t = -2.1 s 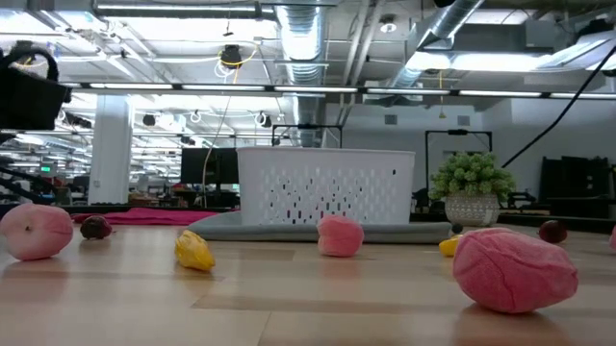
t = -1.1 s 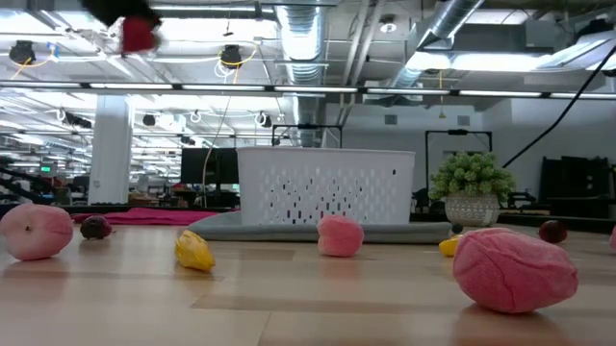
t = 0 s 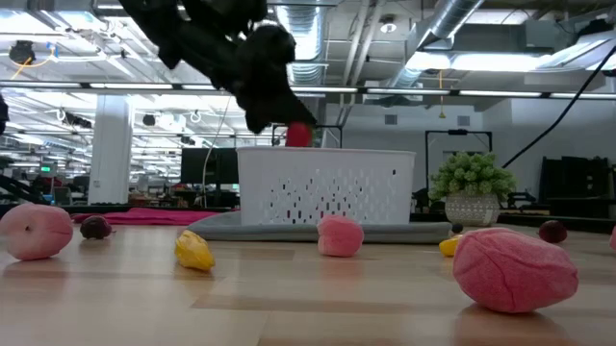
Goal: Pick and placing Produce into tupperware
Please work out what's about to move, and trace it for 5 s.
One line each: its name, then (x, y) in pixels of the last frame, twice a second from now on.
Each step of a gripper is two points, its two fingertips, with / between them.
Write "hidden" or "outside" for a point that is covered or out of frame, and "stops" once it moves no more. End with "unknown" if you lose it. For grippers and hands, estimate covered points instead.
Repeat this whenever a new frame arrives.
red toy fruit: (298, 136) (304, 187) (302, 203) (300, 208) stops
pink plush fruit: (614, 238) (614, 238) (614, 238) (614, 238) (614, 238) (614, 238) (614, 238) (614, 237) (614, 230) (614, 224) (519, 161)
robot's left gripper: (315, 125)/(315, 125) (326, 149)/(329, 144) (328, 102)/(333, 88) outside outside outside outside outside outside outside outside
robot's right gripper: outside outside outside outside outside (529, 48)/(509, 79) (592, 146)/(573, 162) outside outside outside (501, 136)/(492, 145)

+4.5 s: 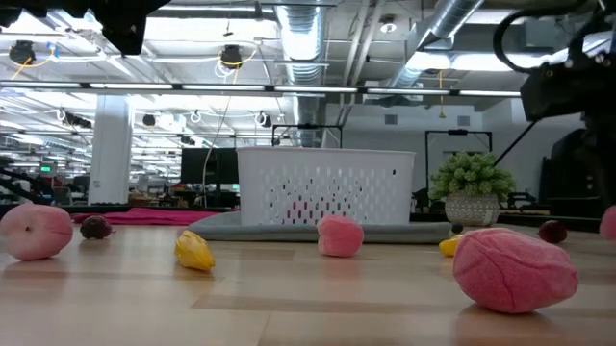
pink plush fruit: (614, 224) (519, 161) (423, 99) (345, 65) (338, 140) (336, 197) (332, 206) stops
robot's left gripper: outside outside outside outside outside outside outside (162, 71)/(153, 43) (134, 129)/(123, 101) (75, 176)/(46, 158) (63, 220)/(28, 216)
robot's right gripper: outside (501, 136)/(492, 145) (390, 61)/(387, 70) (336, 64)/(336, 73) (341, 143)/(342, 149) (343, 149)/(345, 164) (351, 48)/(346, 79) outside outside outside outside

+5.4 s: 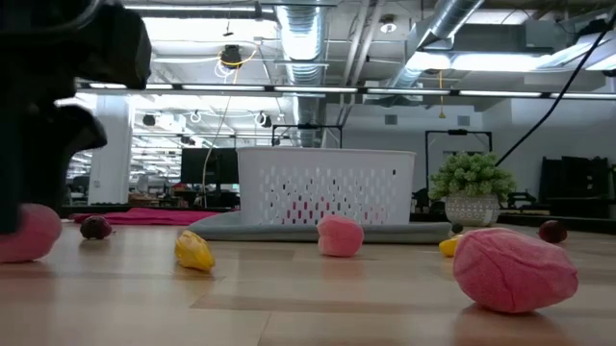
pink plush peach: (24, 233) (35, 233) (124, 107) hidden (276, 28) hidden hidden hidden hidden hidden hidden
robot's left gripper: (47, 237)/(4, 235) (52, 238)/(27, 239) (142, 120)/(126, 107) outside (291, 57)/(292, 45) (296, 159)/(300, 150) (293, 163)/(301, 147) (223, 113)/(226, 96) (152, 127)/(146, 114) (114, 172)/(102, 163) (103, 204)/(90, 195)

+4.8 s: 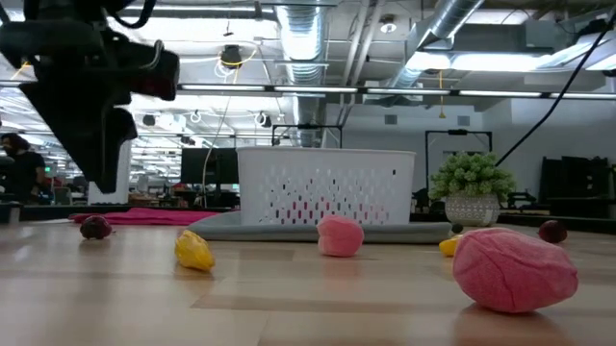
dark purple fruit: (95, 228) (95, 228) (95, 228) (95, 228) (93, 228) (126, 180) (187, 128) (253, 116) hidden hidden hidden
robot's left gripper: (110, 193)/(97, 182) (106, 213)/(93, 204) (103, 231)/(90, 226) (103, 229)/(96, 227) (100, 228)/(99, 227) (117, 199)/(114, 198) (206, 97)/(205, 94) (270, 74)/(271, 72) (285, 168)/(286, 166) (293, 179)/(294, 174) (293, 88)/(291, 71)
robot's right gripper: outside outside outside outside outside outside outside outside outside outside (500, 3)/(476, 32)

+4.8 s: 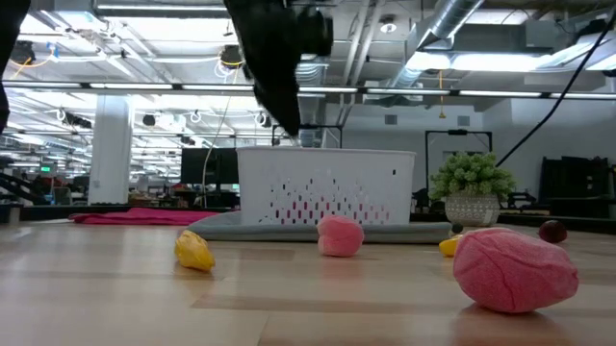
dark red round fruit: (552, 232) (552, 232) (552, 232) (552, 232) (552, 232) (552, 232) (531, 214) (504, 191) (408, 79) (367, 121) hidden
robot's left gripper: (295, 139)/(295, 130) (267, 8)/outside outside outside outside outside outside outside outside outside outside
robot's right gripper: outside (500, 67)/(486, 80) (526, 153)/(514, 155) (542, 199)/(529, 201) (553, 219)/(540, 222) (555, 229)/(544, 232) (550, 230)/(546, 231) (503, 187)/(499, 190) (408, 75)/(405, 81) (366, 119)/(365, 123) (356, 172)/(354, 177)

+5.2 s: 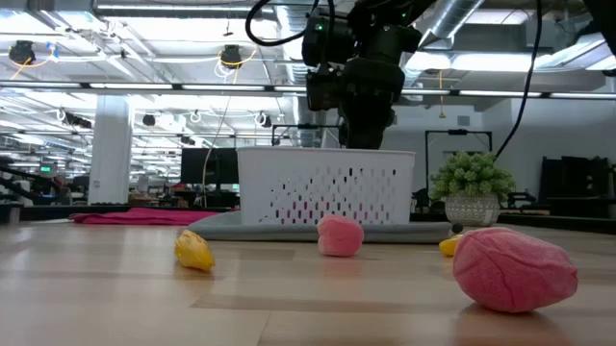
robot's right gripper: (351, 172)/(349, 181) (367, 115)/(364, 132) (422, 138)/(417, 148) (441, 185)/(438, 190) (451, 209)/(451, 214) (455, 221)/(455, 225) (453, 221)/(453, 225) (461, 232)/(460, 234) (460, 231)/(459, 232) (444, 214)/(443, 216) (479, 223)/(472, 228)

